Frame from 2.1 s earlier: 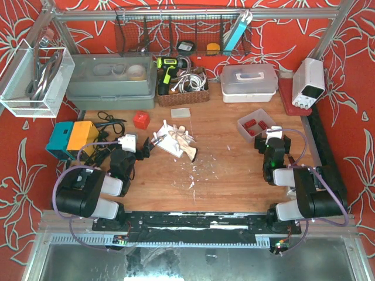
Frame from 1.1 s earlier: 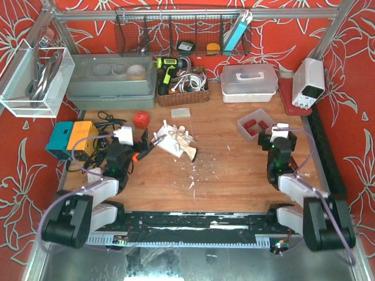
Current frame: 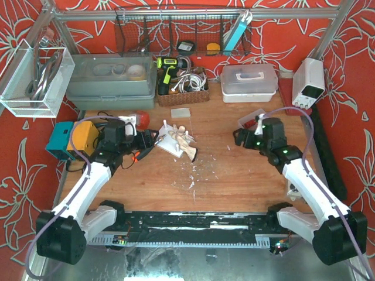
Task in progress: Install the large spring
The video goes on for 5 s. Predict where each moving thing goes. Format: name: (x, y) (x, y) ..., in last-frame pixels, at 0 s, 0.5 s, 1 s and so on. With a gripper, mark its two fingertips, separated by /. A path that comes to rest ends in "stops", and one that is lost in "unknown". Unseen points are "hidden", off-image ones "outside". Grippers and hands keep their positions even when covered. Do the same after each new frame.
orange and black screwdriver: (148, 149) (148, 149) (148, 149) (148, 149) (149, 150) (150, 151) (153, 146) (149, 139) (140, 134) (138, 136) (137, 139)
robot's left gripper: (145, 134)/(158, 133) (147, 133)/(160, 140) (144, 144)/(154, 153) (142, 145)/(151, 154) (146, 149)/(153, 156) (148, 150)/(153, 156) (152, 145)/(158, 150) (145, 128)/(153, 132) (136, 133)/(143, 130) (134, 138)/(140, 134) (133, 142)/(140, 137)
robot's right gripper: (233, 133)/(252, 137) (221, 146)/(242, 142) (223, 143)/(244, 139) (225, 142)/(247, 139) (226, 142)/(248, 139) stops

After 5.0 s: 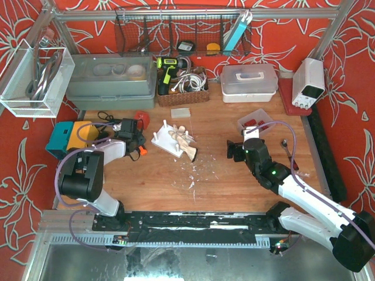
beige work glove: (183, 142) (183, 142) (183, 142) (183, 142) (183, 142) (184, 141) (185, 139) (194, 127) (204, 109) (203, 115) (206, 119)
robot's left gripper: (132, 142)/(140, 137) (126, 129)/(141, 121) (153, 131)/(172, 131) (154, 137)/(173, 139) (145, 143)/(164, 143) (144, 141)/(164, 142) (144, 141)/(164, 142) (146, 141)/(165, 142) stops
robot's right gripper: (228, 141)/(250, 139) (226, 143)/(247, 140) (217, 147)/(230, 142) (202, 150)/(210, 146) (191, 152)/(199, 147) (187, 152)/(194, 149) (190, 144)/(191, 144) (204, 124)/(205, 123) (209, 103)/(210, 103) (204, 112)/(209, 110) (208, 110)/(224, 107)

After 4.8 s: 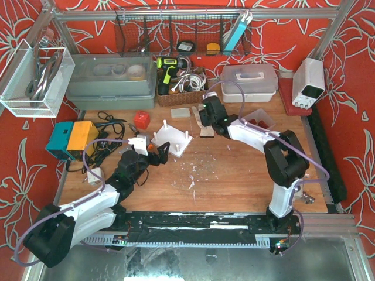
large red spring: (250, 124) hidden (250, 124) (250, 124) (250, 124) hidden hidden hidden hidden (214, 131) (200, 140)
robot's left gripper: (150, 140)/(169, 143) (151, 140)/(169, 143) (156, 140)/(174, 145) (157, 141)/(175, 146) (157, 141)/(175, 146) (157, 141)/(175, 146) (157, 141)/(174, 146) (156, 140)/(174, 145) (154, 139)/(172, 143) (164, 139)/(178, 141) (179, 134)/(188, 136)
robot's right gripper: (204, 113)/(217, 109) (226, 110)/(242, 110) (248, 117)/(257, 119) (249, 122)/(257, 125) (248, 122)/(255, 125) (247, 124)/(254, 127) (248, 124)/(254, 127) (249, 120)/(256, 122) (246, 114)/(252, 115) (216, 131)/(222, 129) (197, 147)/(203, 141)

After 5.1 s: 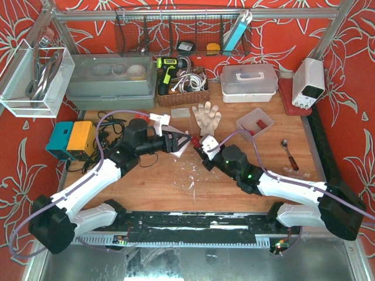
large red spring: (196, 142) (193, 145) (190, 147) (189, 147) (189, 147) (188, 148) (183, 139) (174, 126) hidden hidden hidden
robot's left gripper: (182, 136)/(190, 138) (186, 145)/(194, 145) (190, 146)/(194, 147) (189, 147)/(195, 147) (190, 145)/(196, 145) (190, 147)/(193, 147) (182, 137)/(187, 137) (163, 117)/(170, 117) (157, 112)/(163, 112) (160, 116)/(166, 116) (161, 119)/(167, 119)
robot's right gripper: (195, 147)/(200, 141) (190, 149)/(195, 143) (190, 150)/(195, 144) (189, 151)/(194, 145) (189, 152)/(193, 145) (189, 152)/(193, 146) (190, 152)/(205, 137) (218, 136)/(241, 131) (225, 135)/(248, 133) stops

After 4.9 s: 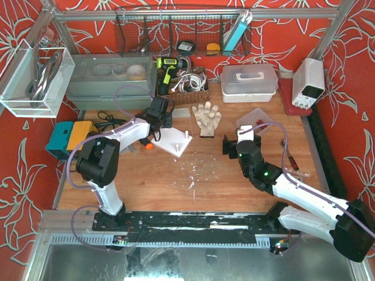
large red spring: hidden hidden hidden hidden (245, 128) (245, 128) (245, 128) (245, 128) (246, 128) (246, 124) (243, 116)
robot's left gripper: (161, 118)/(167, 118) (160, 117)/(171, 117) (159, 121)/(179, 121) (166, 141)/(184, 146) stops
robot's right gripper: (225, 136)/(249, 133) (226, 136)/(249, 133) (232, 134)/(255, 134) (247, 121)/(258, 120) (249, 122)/(257, 121) (244, 126)/(252, 124) (243, 128)/(251, 125) (243, 133)/(251, 130) (246, 133)/(251, 131) (245, 129)/(250, 126) (243, 121)/(248, 118)

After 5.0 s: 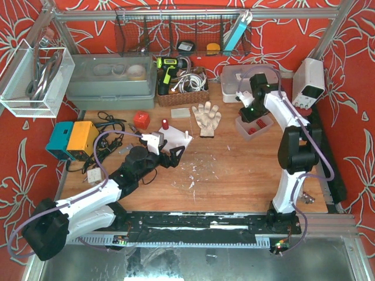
large red spring: (243, 116) (232, 116) (206, 137) (192, 145) (188, 146) (186, 146) (185, 146) (177, 140) hidden hidden hidden
robot's left gripper: (167, 141)/(184, 147) (165, 141)/(183, 147) (176, 137)/(188, 140) (183, 136)/(193, 139) (185, 141)/(194, 144) (187, 142)/(192, 143) (186, 141)/(191, 142) (171, 133)/(177, 133) (150, 124)/(156, 123) (149, 124)/(155, 124) (150, 127)/(156, 127)
robot's right gripper: (243, 121)/(248, 118) (230, 122)/(236, 119) (203, 146)/(208, 141) (190, 148)/(195, 142) (188, 150)/(192, 144) (187, 152)/(191, 146) (186, 151)/(193, 142) (196, 146)/(216, 132) (211, 141)/(234, 132) (215, 139)/(239, 132) (217, 139)/(241, 132)

